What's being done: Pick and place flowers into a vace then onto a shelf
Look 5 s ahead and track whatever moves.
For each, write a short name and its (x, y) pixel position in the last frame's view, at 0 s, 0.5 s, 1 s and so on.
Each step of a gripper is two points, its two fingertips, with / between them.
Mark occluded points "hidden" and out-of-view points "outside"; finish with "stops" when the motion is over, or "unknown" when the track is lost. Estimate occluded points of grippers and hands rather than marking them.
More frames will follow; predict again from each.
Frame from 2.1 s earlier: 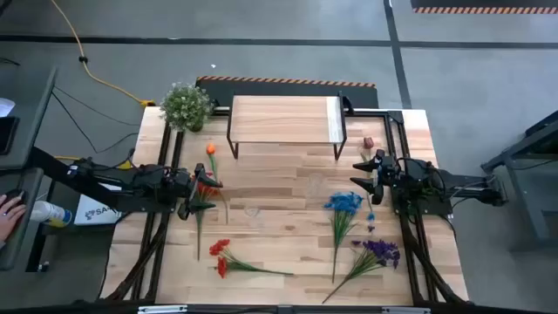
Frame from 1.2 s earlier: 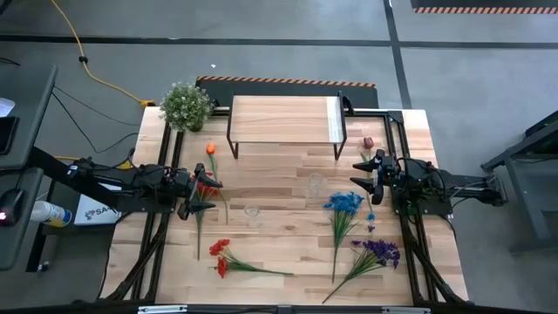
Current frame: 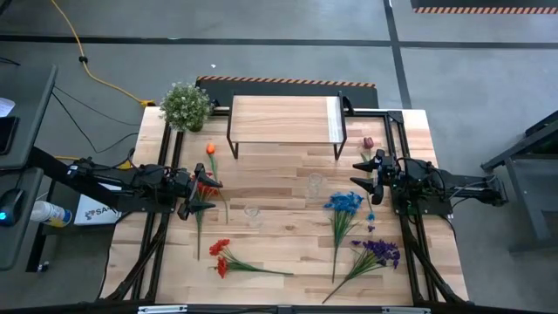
robot's left gripper: (221, 187)/(213, 207) (221, 188)/(213, 207) (214, 177)/(205, 195) (191, 162)/(175, 181) (190, 161)/(174, 181) (190, 161)/(174, 181) (190, 161)/(174, 181) (190, 161)/(174, 180) (190, 161)/(174, 180) (190, 162)/(174, 180) (193, 160)/(178, 178)
robot's right gripper: (351, 178)/(352, 166) (351, 177)/(352, 165) (369, 160)/(364, 151) (397, 146)/(390, 135) (398, 138)/(394, 127) (418, 137)/(413, 123) (394, 128)/(401, 119) (384, 152)/(396, 148) (376, 167)/(390, 165) (371, 164)/(384, 163) (368, 152)/(381, 152)

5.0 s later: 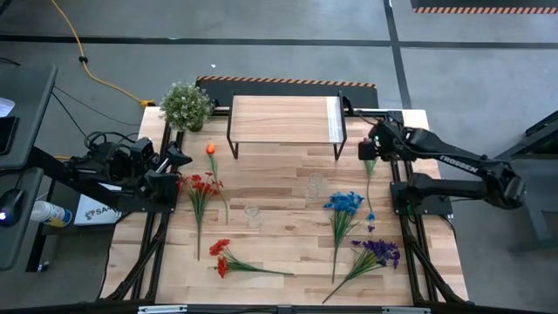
dark purple tulip: (369, 164) (369, 164) (369, 164) (369, 164) (369, 164) (369, 164) (369, 164) (370, 162) (372, 155) (377, 146) (391, 126)
robot's right gripper: (368, 152)/(381, 152) (366, 154)/(379, 153) (365, 154)/(378, 153) (368, 151)/(380, 150) (367, 158)/(379, 159) (366, 154)/(379, 155) (369, 153)/(376, 154) (372, 152)/(373, 152) (372, 148)/(373, 148) (376, 133)/(376, 133) (395, 108)/(395, 108)

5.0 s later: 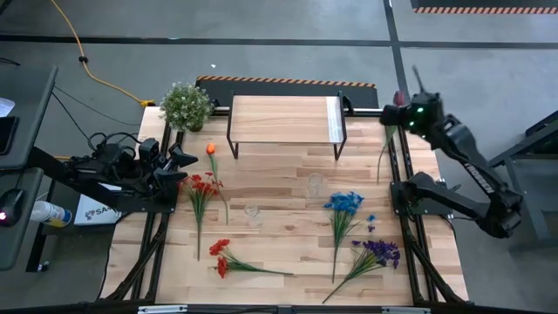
dark purple tulip: (391, 126) (405, 105) (403, 95) (387, 91) (349, 100) (339, 119) (334, 138) (339, 140) (333, 147) (328, 152) (325, 157)
robot's right gripper: (395, 108)/(395, 108) (414, 85)/(414, 85) (402, 74)/(402, 74) (393, 69)/(393, 69) (345, 87)/(345, 86) (332, 112)/(332, 111) (332, 125)/(332, 125) (338, 128)/(338, 128) (331, 133)/(331, 132) (326, 137)/(326, 136) (323, 143)/(323, 142)

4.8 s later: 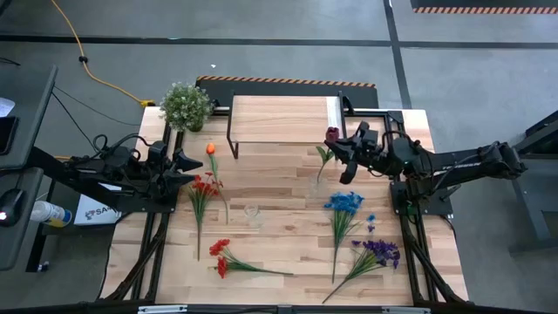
dark purple tulip: (326, 154) (323, 160) (323, 165) (322, 168) (321, 172) (305, 171) (301, 167) stops
robot's right gripper: (324, 140)/(324, 140) (321, 148)/(322, 146) (320, 155)/(321, 152) (319, 161)/(320, 156) (318, 169)/(320, 162) (319, 175)/(320, 167) (324, 190)/(323, 182) (336, 218)/(335, 213) (344, 236)/(344, 231) (348, 242)/(348, 238) (348, 239)/(348, 233)

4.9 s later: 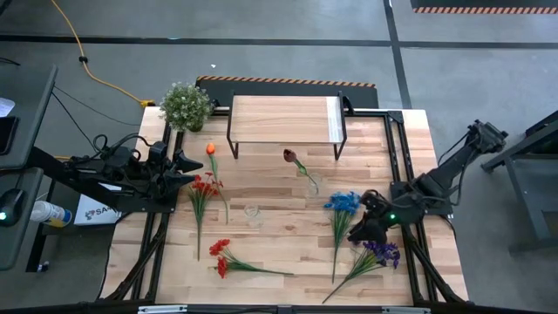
robot's right gripper: (348, 240)/(348, 234) (357, 222)/(359, 215) (368, 215)/(373, 207) (365, 229)/(373, 223) (359, 240)/(369, 234) (351, 242)/(362, 236) (342, 241)/(351, 234) (334, 248)/(343, 240) (335, 250)/(343, 243) (344, 257)/(354, 252) (334, 258)/(344, 255)

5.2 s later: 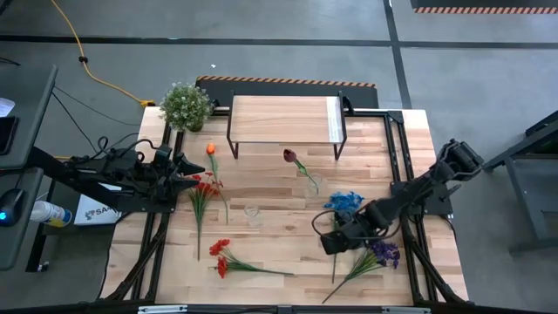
blue flower bunch: (342, 220) (342, 220) (343, 220) (343, 221) (340, 220) (338, 220) (335, 220) (334, 220) (338, 218) (344, 214) (350, 210)
purple flower bunch: (371, 261) (371, 261) (371, 261) (371, 261) (371, 261) (371, 261) (371, 261) (371, 260) (373, 259) (376, 255) (378, 252)
robot's right gripper: (334, 250)/(344, 248) (332, 240)/(342, 238) (333, 240)/(343, 238) (332, 245)/(342, 242) (334, 248)/(344, 245) (339, 247)/(342, 246) (339, 247)/(339, 247) (337, 248)/(337, 248) (344, 245)/(344, 244) (349, 238)/(349, 238) (346, 231)/(346, 231)

